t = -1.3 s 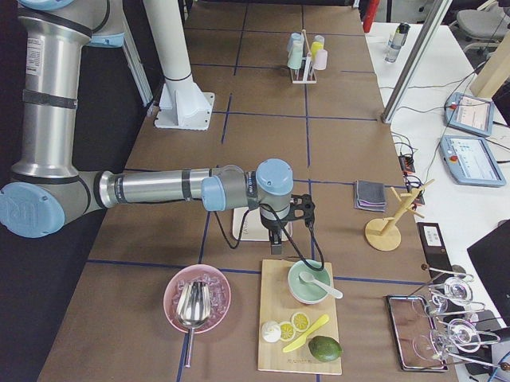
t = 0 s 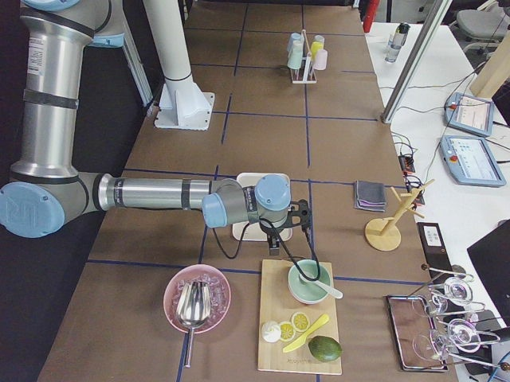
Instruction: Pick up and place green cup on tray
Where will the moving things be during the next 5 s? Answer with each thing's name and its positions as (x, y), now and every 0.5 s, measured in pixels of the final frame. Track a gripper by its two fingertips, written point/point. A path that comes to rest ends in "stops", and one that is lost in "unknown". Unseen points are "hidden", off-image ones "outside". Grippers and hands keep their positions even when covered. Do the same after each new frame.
cream rectangular tray: (262, 206) (262, 206) (262, 206) (262, 206) (261, 205) (260, 205) (258, 204) (263, 192) (275, 165) (291, 131) (287, 124)
robot's right gripper: (271, 222)/(274, 249) (273, 229)/(274, 255) (267, 227)/(268, 250) (264, 230)/(266, 249) (263, 230)/(264, 247) (262, 232)/(263, 244) (262, 238)/(262, 239) (263, 229)/(263, 230) (277, 198)/(277, 199) (292, 160)/(291, 161) (292, 137)/(292, 138)

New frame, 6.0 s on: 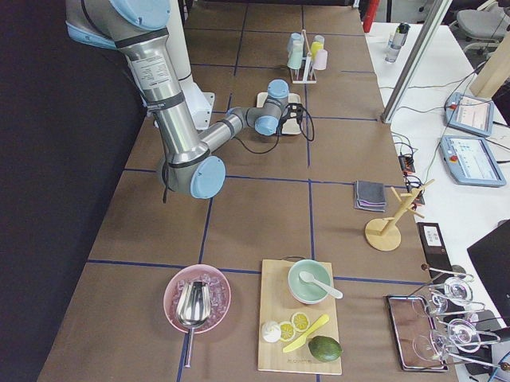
robot's left gripper: outside outside outside outside outside outside outside (311, 3)/(306, 10) (309, 12)/(306, 19) (300, 27)/(298, 36) (298, 33)/(295, 41)
robot's right gripper: (279, 133)/(279, 134) (277, 134)/(277, 135) (277, 134)/(277, 136) (279, 122)/(278, 136) (291, 120)/(292, 136) (306, 138)/(312, 155) (311, 168)/(321, 186) (302, 192)/(315, 213) stops

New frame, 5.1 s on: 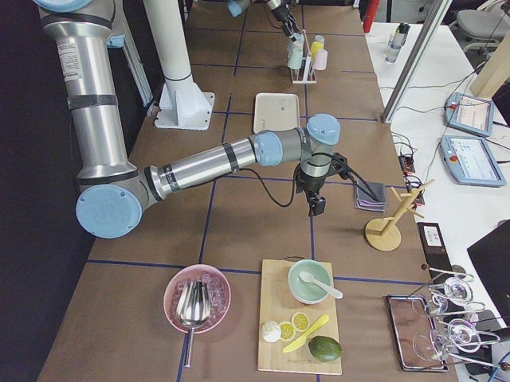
robot's left gripper: (297, 34)/(294, 43) (293, 36)/(291, 45) (292, 38)/(289, 47) (293, 38)/(290, 47) (294, 37)/(292, 47) (294, 38)/(291, 48) (294, 39)/(289, 49) (293, 39)/(285, 51) (294, 38)/(282, 49) (298, 44)/(284, 53) (302, 46)/(287, 54)

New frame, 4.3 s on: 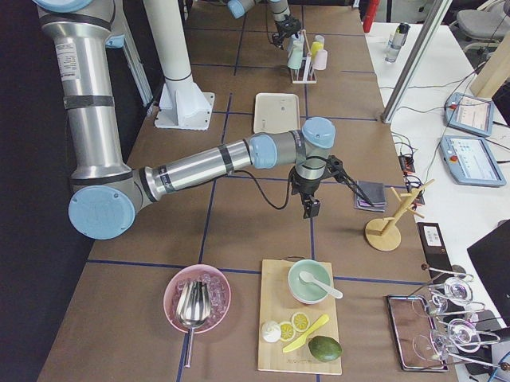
robot's left gripper: (296, 40)/(282, 50) (300, 46)/(285, 55) (304, 45)/(288, 52) (303, 49)/(286, 55) (302, 54)/(285, 56) (302, 54)/(285, 55) (300, 55)/(284, 56) (301, 58)/(285, 59) (300, 61)/(285, 61) stops
robot's right gripper: (295, 195)/(306, 217) (294, 196)/(305, 218) (292, 198)/(303, 220) (291, 199)/(302, 221) (289, 201)/(300, 223) (288, 201)/(298, 223) (285, 201)/(295, 223) (284, 201)/(293, 223) stops

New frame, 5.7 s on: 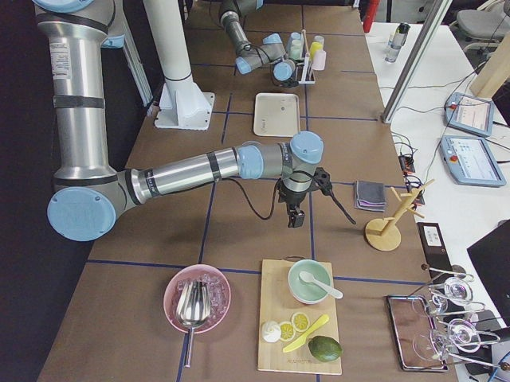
green cup: (296, 50) (296, 49) (297, 45) (298, 41) (299, 32) (299, 33) (296, 49) (296, 60) (297, 69) (298, 75) (304, 71)
robot's left gripper: (298, 63)/(287, 64) (299, 62)/(288, 63) (298, 57)/(287, 58) (299, 50)/(288, 52) (304, 41)/(293, 43) (303, 35)/(291, 39) (302, 49)/(291, 54) (301, 61)/(290, 66) (301, 69)/(289, 74) (304, 76)/(292, 80) (310, 72)/(299, 75)

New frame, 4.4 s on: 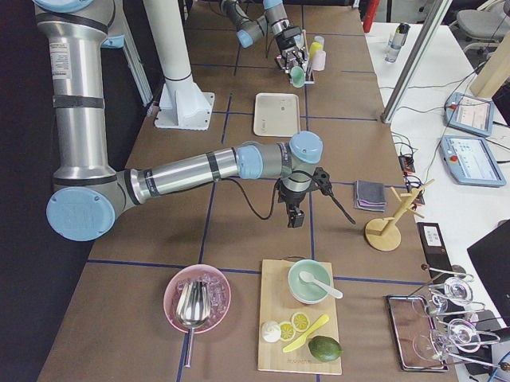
green cup: (297, 76) (303, 72) (305, 72) (297, 79) (289, 87) (286, 94) (286, 98) (287, 102) (285, 103) (282, 102) (280, 101)
robot's left gripper: (303, 75)/(291, 79) (309, 73)/(298, 76) (313, 68)/(304, 71) (305, 76)/(296, 80) (292, 85)/(284, 89) (289, 91)/(282, 95) (291, 96)/(285, 101) (291, 99)/(285, 104) (290, 99)/(283, 105) (287, 98)/(279, 104) (286, 96)/(276, 102)

